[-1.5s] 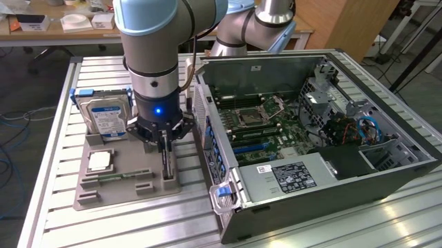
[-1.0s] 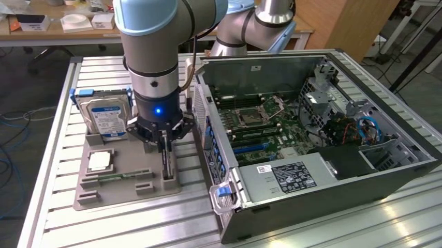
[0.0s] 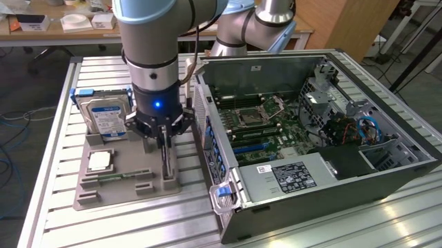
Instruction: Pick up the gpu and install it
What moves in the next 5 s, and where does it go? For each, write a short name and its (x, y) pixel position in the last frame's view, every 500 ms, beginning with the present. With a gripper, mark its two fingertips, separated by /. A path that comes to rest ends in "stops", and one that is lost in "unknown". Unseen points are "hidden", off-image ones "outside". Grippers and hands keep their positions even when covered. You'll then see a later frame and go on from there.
graphics card: (165, 152) (164, 144) (164, 138) (163, 131) (162, 123) (161, 114) (160, 103) (159, 93) (158, 83) (159, 80) (164, 78)
gripper: (168, 145)/(161, 146) (168, 139)/(160, 139) (167, 132)/(159, 132) (167, 124)/(158, 125) (166, 116)/(157, 117) (165, 108)/(156, 108) (164, 99)/(155, 99) (164, 89)/(154, 89) (163, 78)/(153, 78) (163, 75)/(152, 75) (170, 74)/(160, 75)

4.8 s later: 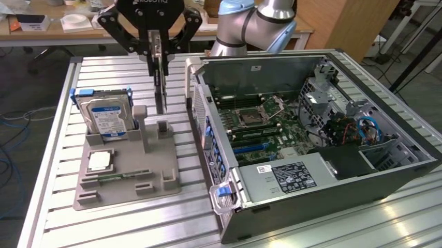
graphics card: (159, 79) (171, 78) (182, 77) (190, 76) (193, 76) (195, 76) (198, 75) (199, 75) stops
gripper: (165, 75)/(155, 75) (177, 74)/(167, 74) (187, 73)/(177, 73) (194, 73)/(184, 73) (197, 72)/(188, 73) (199, 72)/(190, 73) (201, 72)/(191, 72) (202, 72)/(193, 72) stops

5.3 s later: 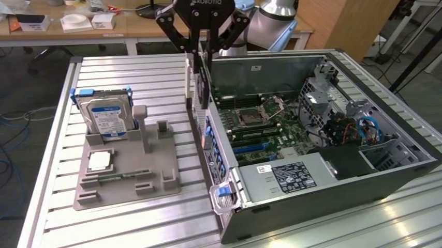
graphics card: (202, 74) (203, 74) (204, 74) (206, 74) (210, 74) (217, 73) (223, 73) (229, 73) (234, 72) (238, 72) (242, 71)
gripper: (206, 72)/(196, 72) (206, 72)/(197, 72) (207, 72)/(197, 72) (208, 72)/(198, 72) (212, 71)/(203, 72) (219, 71)/(210, 71) (226, 70)/(217, 71) (232, 70)/(223, 70) (236, 70)/(227, 70) (240, 69)/(232, 70) (244, 69)/(235, 69)

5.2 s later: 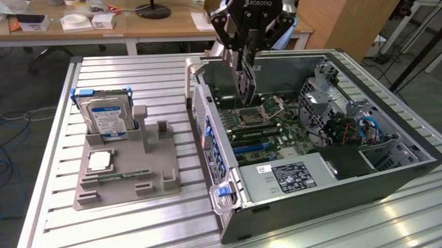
graphics card: (243, 71) (248, 71) (253, 70) (258, 70) (262, 70) (268, 69) (274, 68) (280, 68) (286, 67) (288, 67) (290, 67)
gripper: (246, 69)/(237, 69) (250, 69)/(242, 69) (255, 68)/(246, 69) (260, 68)/(251, 68) (265, 68)/(257, 68) (271, 67)/(263, 67) (277, 67)/(269, 67) (284, 66)/(276, 67) (291, 66)/(283, 66) (297, 65)/(289, 66) (298, 65)/(291, 66)

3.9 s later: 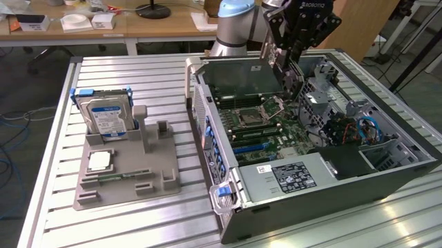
gripper: (290, 66)/(282, 66) (296, 65)/(288, 66) stops

